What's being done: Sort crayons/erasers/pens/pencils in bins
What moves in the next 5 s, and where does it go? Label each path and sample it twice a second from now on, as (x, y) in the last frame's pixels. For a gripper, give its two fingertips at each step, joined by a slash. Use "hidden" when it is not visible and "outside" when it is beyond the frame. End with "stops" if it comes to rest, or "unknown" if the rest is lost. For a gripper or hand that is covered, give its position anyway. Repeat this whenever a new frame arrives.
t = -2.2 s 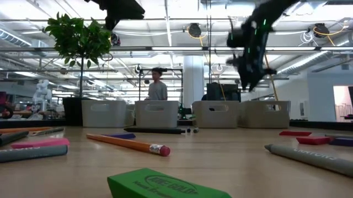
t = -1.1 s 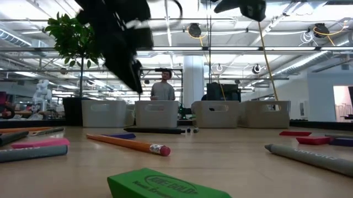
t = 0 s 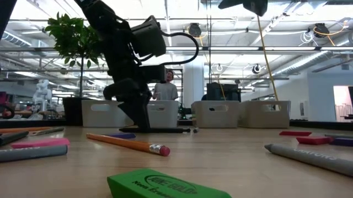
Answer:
black pen: (155, 130) (168, 78) (181, 26) (190, 5) (196, 4) (222, 34) hidden hidden hidden hidden hidden
robot's left gripper: (144, 134)/(144, 134) (164, 58)/(164, 57) (183, 2)/(184, 1) outside outside (150, 7)/(157, 3) (116, 9)/(122, 5) (112, 13)/(117, 9) (109, 15)/(114, 10) (108, 14)/(112, 6) (100, 16)/(100, 6)
robot's right gripper: outside/(220, 8) (231, 29)/(235, 38) outside/(210, 7) outside outside (219, 23)/(220, 24) (244, 85)/(245, 85) (251, 111)/(253, 111) (243, 95)/(248, 95) (279, 43)/(284, 47) outside

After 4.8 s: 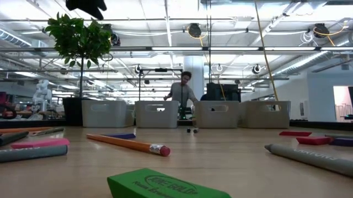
black pen: hidden hidden hidden hidden (248, 63) (252, 83) hidden hidden hidden hidden hidden
robot's left gripper: (103, 20)/(106, 11) (91, 5)/outside outside outside (98, 5)/outside (106, 17)/(112, 8) (122, 24)/(129, 17) (107, 52)/(115, 45) (60, 74)/(47, 67) (42, 114)/(8, 111) (38, 139)/outside
robot's right gripper: outside outside outside outside (276, 59)/(274, 60) (247, 84)/(247, 84) (256, 112)/(258, 112) (244, 98)/(248, 98) (223, 45)/(226, 47) (219, 16)/(221, 20) (219, 15)/(221, 19)

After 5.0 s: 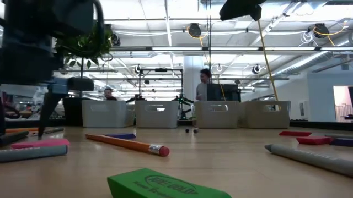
black pen: (11, 138) (16, 137) (83, 66) (122, 24) hidden hidden hidden hidden hidden hidden hidden
robot's left gripper: (38, 139)/outside (20, 142)/(16, 143) (41, 110)/(37, 110) (148, 17)/(147, 16) outside outside outside (161, 5)/outside (136, 18)/(141, 7) (133, 21)/(138, 9) (97, 43)/(101, 31)
robot's right gripper: (219, 15)/(221, 19) (219, 15)/(221, 19) (219, 17)/(220, 20) (203, 4)/(205, 10) outside outside outside (205, 22)/(206, 22) (245, 91)/(246, 91) (255, 117)/(257, 117) (241, 90)/(247, 92)

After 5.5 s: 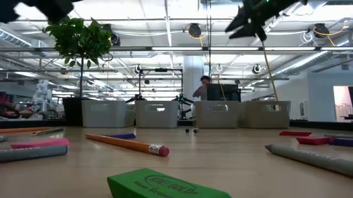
black pen: hidden hidden hidden hidden hidden hidden hidden (159, 5) (188, 2) (198, 3) (203, 4)
robot's left gripper: outside outside outside outside outside outside (13, 92)/(18, 90) (150, 13)/(152, 10) outside outside outside
robot's right gripper: (225, 32)/(229, 37) outside/(222, 5) outside outside outside outside outside/(226, 1) outside/(204, 8) outside/(198, 2) outside/(198, 10) (201, 5)/(201, 14)

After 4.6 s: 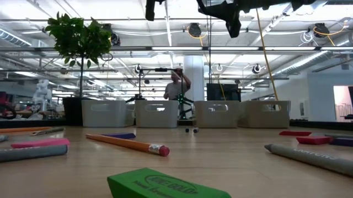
black pen: (200, 3) (204, 4) (206, 9) (215, 35) hidden hidden hidden hidden hidden hidden hidden
orange pencil: (23, 130) (23, 130) (23, 130) (23, 130) (23, 130) (23, 130) (23, 130) (23, 130) (23, 130) (25, 129) (48, 113)
robot's left gripper: outside outside (199, 1)/outside (168, 18)/outside (80, 48)/(88, 35) (9, 73)/(27, 67) (13, 102)/(27, 102) (11, 113)/(20, 117) (16, 131)/(25, 134) (26, 136)/(27, 136) (42, 117)/(43, 117)
robot's right gripper: outside/(199, 10) (202, 7)/(201, 16) (202, 11)/(202, 13) (218, 41)/(219, 43) (260, 93)/(261, 93) (262, 117)/(263, 117) (243, 93)/(249, 94) (237, 55)/(240, 57) (236, 50)/(239, 52) (221, 27)/(223, 31) (217, 17)/(218, 22)

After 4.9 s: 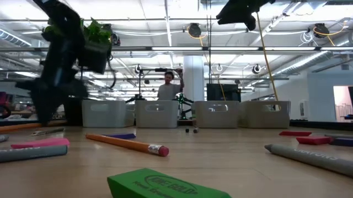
orange pencil: (32, 125) (113, 65) (178, 25) (215, 48) (221, 31) (218, 19) (215, 23) (216, 38) hidden hidden hidden
robot's left gripper: (40, 124)/(41, 124) (124, 60)/(126, 59) (182, 27)/(183, 25) (213, 43)/(214, 41) (220, 22)/(221, 20) (210, 8)/(211, 6) (204, 8)/(207, 2) (139, 4)/outside outside outside outside
robot's right gripper: (217, 18)/(218, 22) (211, 24)/(212, 29) (216, 7)/(215, 19) (259, 30)/(260, 37) (221, 37)/(225, 46) (215, 28)/(216, 33) (217, 32)/(217, 33) (213, 33)/(214, 33) (217, 91)/(218, 92) (227, 114)/(228, 114) (226, 121)/(228, 121)

